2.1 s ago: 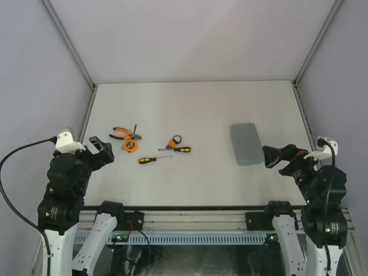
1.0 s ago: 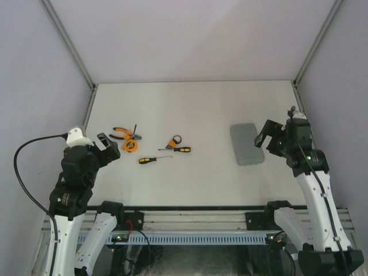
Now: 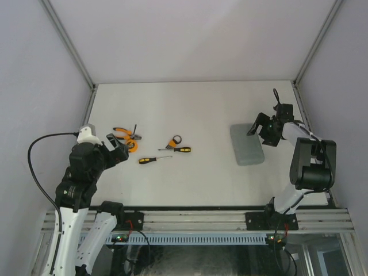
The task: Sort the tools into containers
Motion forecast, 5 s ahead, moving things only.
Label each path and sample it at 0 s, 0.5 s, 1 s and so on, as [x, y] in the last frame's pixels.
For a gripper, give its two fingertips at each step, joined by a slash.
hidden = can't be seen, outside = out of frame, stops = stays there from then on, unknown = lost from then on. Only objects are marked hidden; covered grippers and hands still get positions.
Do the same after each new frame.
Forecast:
grey plastic tool case: [247, 144] [229, 145] [214, 154] [213, 161] [214, 162] [214, 162] [212, 162] [207, 163] [202, 165] stops
black and yellow screwdriver: [177, 150] [177, 150] [177, 150] [177, 150] [177, 150] [177, 150] [177, 150] [175, 150] [172, 152] stops
robot's left gripper: [108, 153]/[127, 146] [116, 152]/[133, 145] [125, 155]/[140, 148] [145, 162]/[159, 157] [150, 159]/[165, 155] [149, 158]/[163, 153] [149, 161]/[163, 156] [155, 162]/[170, 159] [158, 163]/[171, 159] [167, 165]/[178, 162] [180, 165]/[189, 161]
robot's right gripper: [248, 134]/[262, 142] [228, 138]/[240, 142] [213, 151]/[225, 152] [214, 163]/[227, 166] [221, 154]/[236, 159] [226, 154]/[241, 161] [214, 159]/[228, 163] [205, 162]/[217, 163] [202, 166]/[214, 166] stops

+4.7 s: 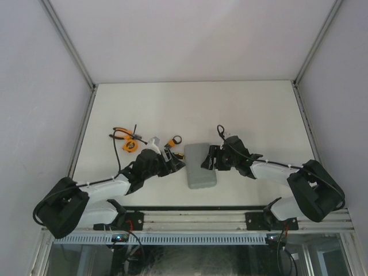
grey plastic tool case: [200, 166] [200, 166] [201, 164] [205, 162] [207, 161] [209, 163] [204, 161] [195, 159] [186, 160] [183, 157] [183, 152]
robot's left gripper: [174, 167]/[184, 164] [183, 166]/[191, 162] [189, 167]/[196, 163] [192, 169]/[199, 164] [198, 171]/[205, 167] [201, 170]/[206, 168] [197, 166]/[203, 165] [185, 162]/[194, 163] [176, 163]/[184, 167] [173, 161]/[181, 165] [169, 157]/[177, 161]
robot's right gripper: [202, 166]/[213, 166] [204, 166]/[212, 167] [207, 165]/[215, 166] [213, 163]/[219, 167] [214, 163]/[220, 167] [215, 163]/[220, 167] [228, 161]/[236, 166] [237, 163]/[247, 170] [240, 154]/[251, 161] [237, 145]/[247, 147] [228, 147]/[239, 138]

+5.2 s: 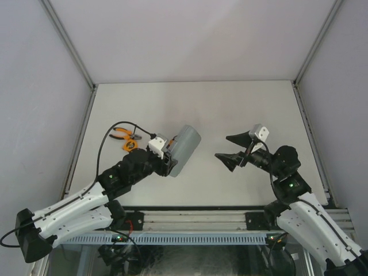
grey plastic tool case: [183, 151] [187, 157] [190, 166] [187, 170] [186, 170] [187, 170] [192, 171] stops
robot's left gripper: [169, 155]/[177, 160] [174, 157]/[179, 166] [176, 164]/[179, 174] [174, 167]/[176, 178] [173, 166]/[175, 177] [173, 165]/[175, 176] [171, 155]/[178, 173] [175, 156]/[182, 175] [181, 162]/[186, 182] [181, 168]/[183, 182] [179, 167]/[181, 180]
robot's right gripper: [216, 153]/[226, 137] [215, 163]/[219, 140] [204, 173]/[202, 151] [199, 176]/[196, 157] [198, 172]/[196, 161] [198, 172]/[196, 160] [204, 173]/[203, 162] [210, 176]/[209, 164] stops

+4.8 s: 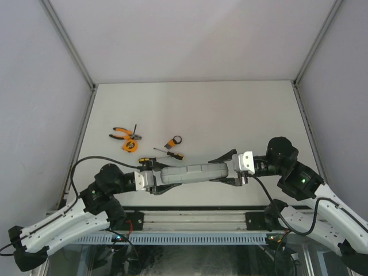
grey plastic tool case: [194, 173] [194, 170] [190, 166] [187, 162] [184, 158] [182, 157] [183, 158] [181, 160] [181, 161] [181, 164] [181, 173]
robot's left gripper: [180, 169]/[182, 182] [178, 165]/[181, 178] [174, 163]/[177, 175] [171, 160]/[175, 172] [167, 155]/[172, 166] [166, 152]/[170, 163] [169, 154]/[170, 163] [169, 155]/[170, 164] [169, 156]/[169, 164] [169, 158]/[169, 166] [171, 163]/[170, 172]
robot's right gripper: [209, 177]/[208, 163] [209, 176]/[209, 159] [212, 175]/[214, 155] [213, 180]/[218, 160] [219, 174]/[227, 151] [208, 173]/[210, 151] [198, 176]/[196, 160] [192, 176]/[190, 163] [191, 178]/[189, 168] [189, 177]/[188, 172] [188, 187]/[188, 183]

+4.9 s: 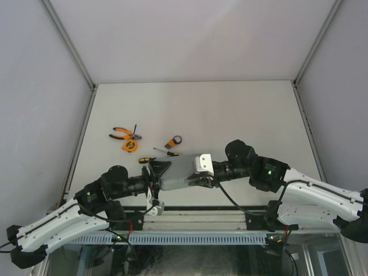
grey plastic tool case: [181, 172] [183, 177] [181, 165] [180, 155] [180, 154] [180, 154] [181, 156] [182, 159] stops
robot's left gripper: [171, 163]/[170, 171] [172, 166]/[171, 174] [173, 167]/[172, 176] [164, 146]/[165, 155] [163, 146]/[165, 155] [164, 147]/[166, 156] [164, 149]/[166, 158] [166, 152]/[167, 161] stops
robot's right gripper: [188, 185]/[188, 181] [188, 192]/[187, 189] [186, 198]/[186, 195] [192, 228]/[191, 225] [191, 201]/[192, 184] [187, 169]/[189, 156] [187, 174]/[187, 165] [185, 174]/[185, 169] [187, 176]/[186, 172] [188, 180]/[187, 176] [187, 177]/[187, 172]

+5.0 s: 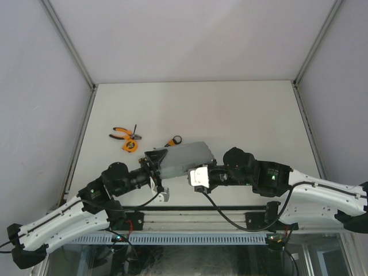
grey plastic tool case: [184, 160] [184, 159] [192, 157] [200, 154] [207, 152] [216, 151] [217, 153] [214, 156] [214, 156] [214, 156] [217, 156]
robot's left gripper: [168, 151]/[169, 160] [167, 150]/[168, 160] [165, 151]/[167, 160] [166, 149]/[171, 170] [158, 147]/[169, 168] [147, 148]/[164, 159] [152, 156]/[170, 164] [149, 161]/[168, 164] [144, 159]/[163, 158] [135, 154]/[155, 154] [132, 154]/[153, 155]
robot's right gripper: [187, 178]/[187, 172] [187, 175]/[186, 171] [186, 168]/[186, 168] [194, 155]/[194, 155] [212, 140]/[212, 139] [218, 141]/[218, 140] [210, 173]/[211, 169] [203, 180]/[207, 171] [209, 164]/[218, 163] [217, 163]/[226, 168] [222, 158]/[230, 166]

